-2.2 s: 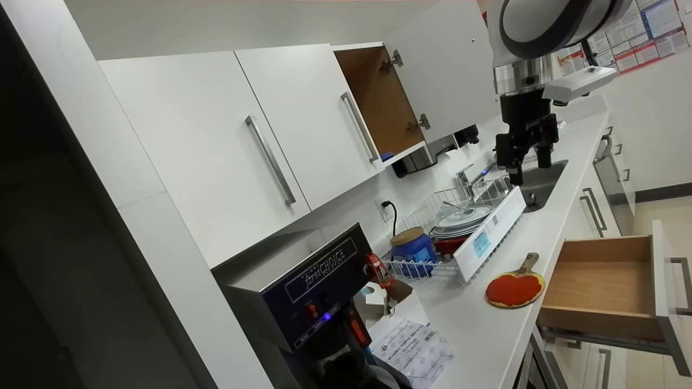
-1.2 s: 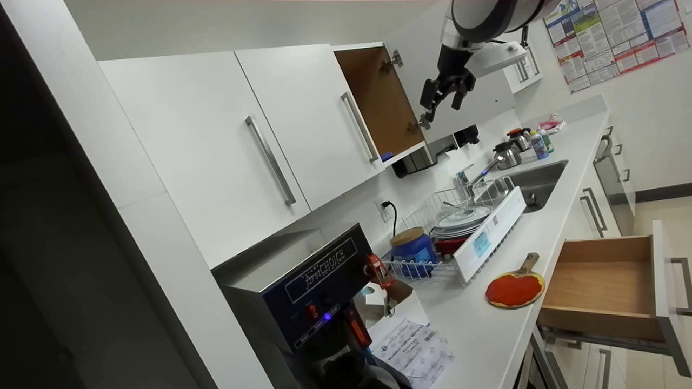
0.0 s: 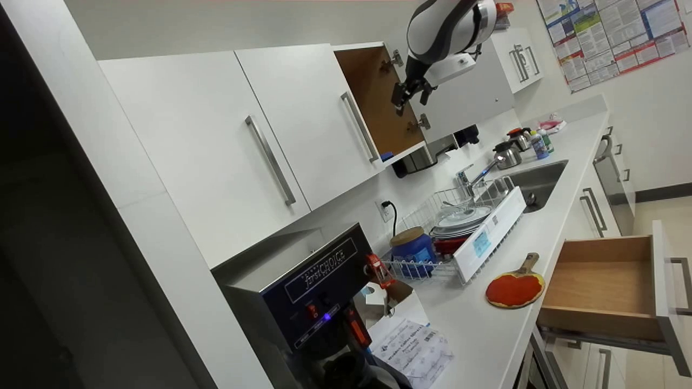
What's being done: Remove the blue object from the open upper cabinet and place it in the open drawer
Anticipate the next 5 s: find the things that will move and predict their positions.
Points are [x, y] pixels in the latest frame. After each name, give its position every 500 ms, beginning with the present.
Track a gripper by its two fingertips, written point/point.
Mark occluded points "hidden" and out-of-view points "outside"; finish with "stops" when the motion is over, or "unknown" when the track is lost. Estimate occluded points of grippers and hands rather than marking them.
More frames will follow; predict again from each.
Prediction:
blue sponge: [385, 157] [385, 157] [385, 157] [385, 157] [385, 157] [385, 157] [385, 157] [385, 157] [388, 150] [402, 134] [424, 129]
gripper: [422, 103]/[401, 114] [403, 112]/[384, 123] [402, 118]/[383, 129] [408, 124]/[389, 135] [407, 135]/[389, 144] [399, 139]/[382, 148] [396, 145]/[379, 153] [393, 152]/[380, 159] [393, 149]/[384, 154] [408, 129]/[398, 136] [431, 122]/[420, 130]

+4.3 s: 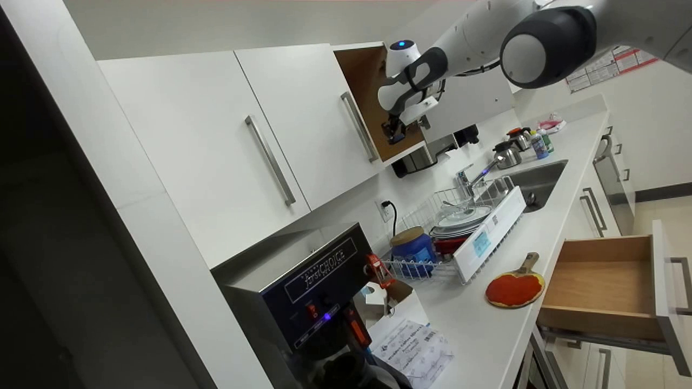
blue sponge: [396, 137] [416, 126] [442, 137] [468, 150] [485, 158] [507, 169] [536, 187] [549, 201] [562, 216] [570, 230] [588, 256]
gripper: [402, 136]/[392, 142] [423, 122]/[412, 129] [452, 131]/[440, 139] [475, 144]/[461, 154] [479, 146]/[465, 155] [514, 161]/[499, 170] [547, 187]/[530, 195] [568, 208]/[551, 216] [568, 208]/[551, 217] [576, 225]/[559, 233] [594, 250]/[576, 258]

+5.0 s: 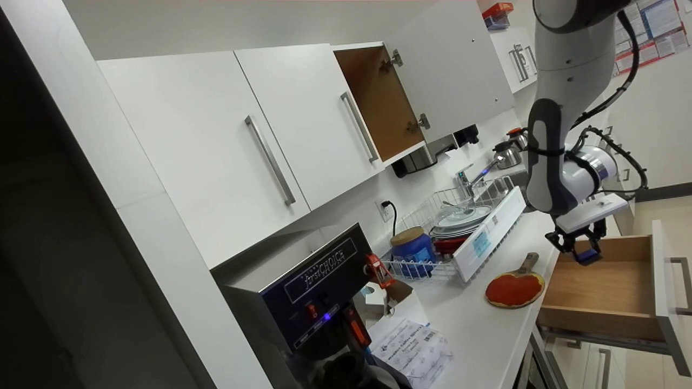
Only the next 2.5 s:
blue sponge: [588, 256] [594, 267] [598, 284] [601, 299] stops
gripper: [594, 250]/[576, 258] [602, 262]/[584, 270] [599, 271]/[582, 278] [604, 266]/[577, 277] [612, 252]/[581, 265] [623, 233]/[591, 247]

